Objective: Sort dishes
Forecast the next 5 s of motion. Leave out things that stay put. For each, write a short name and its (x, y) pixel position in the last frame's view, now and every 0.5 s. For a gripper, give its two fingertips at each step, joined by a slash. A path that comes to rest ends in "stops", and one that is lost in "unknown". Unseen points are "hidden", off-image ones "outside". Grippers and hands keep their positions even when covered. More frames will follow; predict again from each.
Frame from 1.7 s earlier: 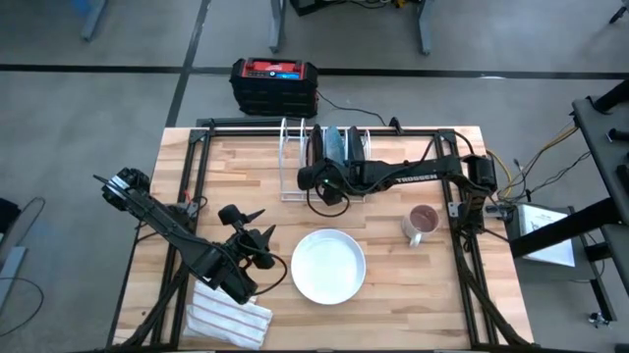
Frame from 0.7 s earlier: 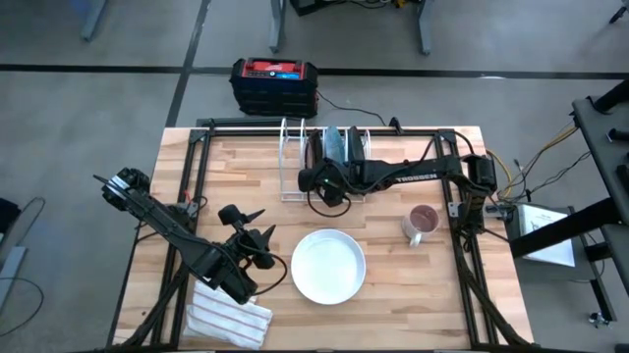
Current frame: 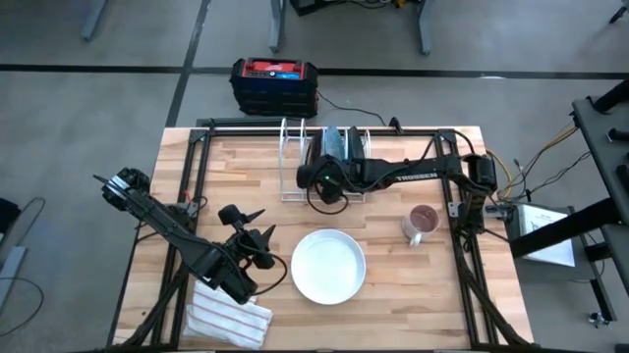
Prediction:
robot's left gripper: (265, 210)/(275, 224) (265, 210)/(275, 224) (265, 210)/(275, 224) (265, 210)/(275, 224) (277, 215)/(286, 230) (299, 248)/(301, 266) (299, 266)/(301, 283) (301, 271)/(305, 287) stops
robot's right gripper: (311, 168)/(308, 168) (305, 164)/(302, 164) (307, 158)/(305, 159) (323, 152)/(321, 151) (352, 138)/(353, 136) (375, 192)/(376, 191) (369, 227)/(369, 226) (364, 237)/(364, 236) (355, 248)/(359, 240) (350, 254)/(355, 243) (345, 255)/(350, 245)

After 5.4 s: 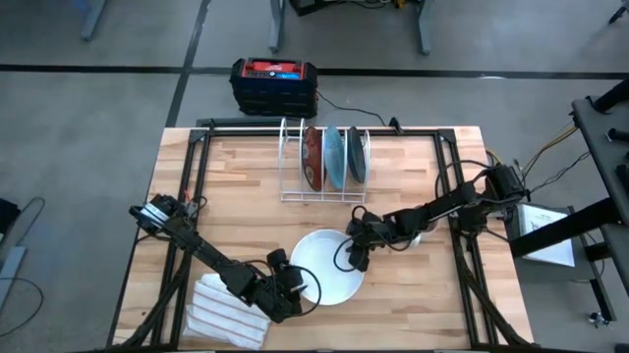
white plate: (327, 267) (329, 261) (330, 256) (331, 250) (329, 243) (328, 240) (327, 241) (327, 244) (329, 245) (326, 238) (318, 227)
robot's left gripper: (302, 270)/(307, 285) (304, 267)/(308, 282) (300, 249)/(307, 264) (298, 240)/(306, 255) (297, 237)/(306, 252) (299, 235)/(308, 250) (305, 237)/(314, 252) (308, 242)/(311, 246) (309, 240)/(311, 243) (307, 236)/(309, 239) (303, 227)/(305, 230)
robot's right gripper: (346, 250)/(348, 243) (345, 242)/(345, 241) (343, 227)/(344, 226) (342, 221)/(342, 220) (342, 225)/(342, 225) (341, 226)/(341, 226) (339, 227)/(339, 227) (339, 228)/(339, 228) (339, 228)/(340, 226) (340, 228)/(343, 216) (351, 224)/(356, 206)

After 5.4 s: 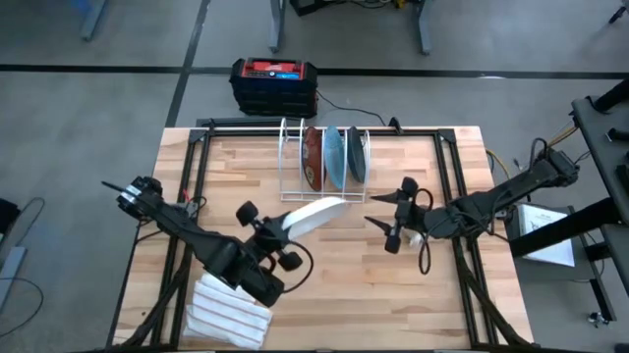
white plate: (313, 218) (299, 162) (282, 113) (281, 102) (283, 105) (284, 109) (285, 113) stops
robot's left gripper: (291, 212)/(294, 214) (271, 158)/(275, 161) (253, 105)/(257, 107) (256, 101)/(260, 102) (257, 101)/(261, 103) (261, 108)/(264, 109) (262, 110)/(265, 111) (262, 112)/(266, 114) (263, 117)/(267, 118) stops

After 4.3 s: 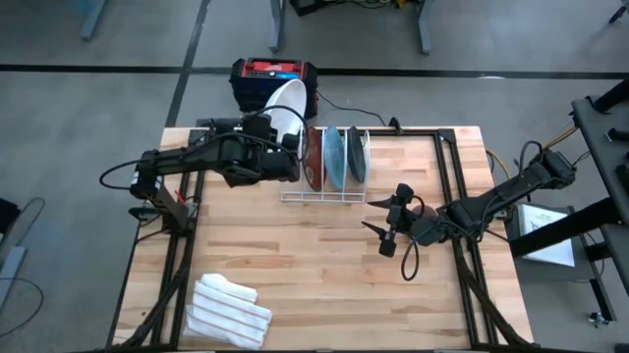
white plate: (284, 117) (285, 115) (287, 114) (287, 115) (289, 122) (290, 127) (290, 128) (290, 130) (291, 133) (291, 136) (291, 140)
robot's left gripper: (263, 118)/(267, 119) (263, 118)/(267, 118) (269, 118)/(272, 119) (270, 119)/(274, 119) (272, 128)/(275, 128) (272, 130)/(276, 130) (272, 130)/(276, 130) (274, 133)/(277, 133) (274, 134)/(278, 135) stops
robot's right gripper: (363, 222)/(368, 204) (363, 222)/(368, 204) (363, 221)/(368, 205) (363, 221)/(368, 205) (362, 221)/(368, 204) (362, 226)/(367, 209) (367, 208)/(368, 206) (365, 193)/(365, 193) (366, 183)/(366, 183) (363, 192)/(363, 192) (360, 188)/(360, 188)

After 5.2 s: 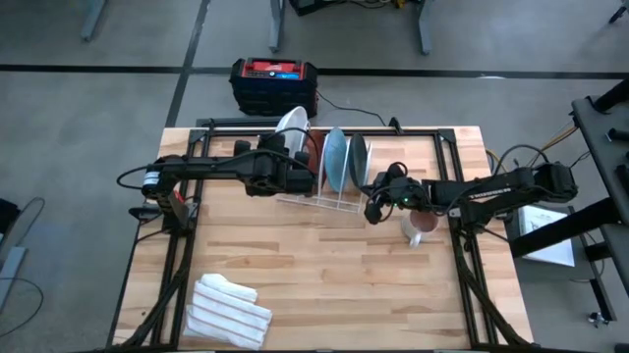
white plate: (291, 141) (292, 144) (293, 149) (294, 152) (294, 154) (294, 157) stops
robot's left gripper: (273, 141)/(277, 141) (275, 142)/(278, 143) (278, 146)/(281, 147) (278, 149)/(282, 150) (279, 151)/(282, 152) (278, 154)/(281, 155) (279, 156)/(282, 156) stops

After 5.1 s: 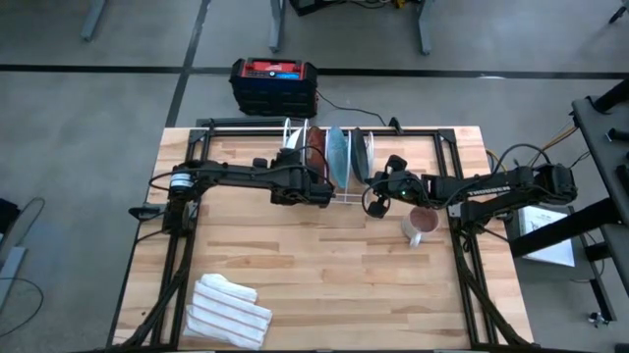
robot's left gripper: (281, 156)/(286, 157) (281, 154)/(287, 155) (277, 152)/(289, 154) (275, 151)/(288, 154) (275, 151)/(288, 154) (283, 140)/(296, 144) (294, 145)/(307, 154) (297, 194)/(305, 205) (304, 219)/(315, 230) (342, 255)/(341, 270) (341, 242)/(339, 258)
robot's right gripper: (365, 181)/(365, 181) (365, 181)/(365, 181) (365, 181)/(365, 181) (364, 181)/(364, 181) (364, 181)/(364, 181) (365, 181)/(365, 181) (368, 180)/(368, 180) (378, 190)/(378, 190) (370, 206)/(370, 206) stops

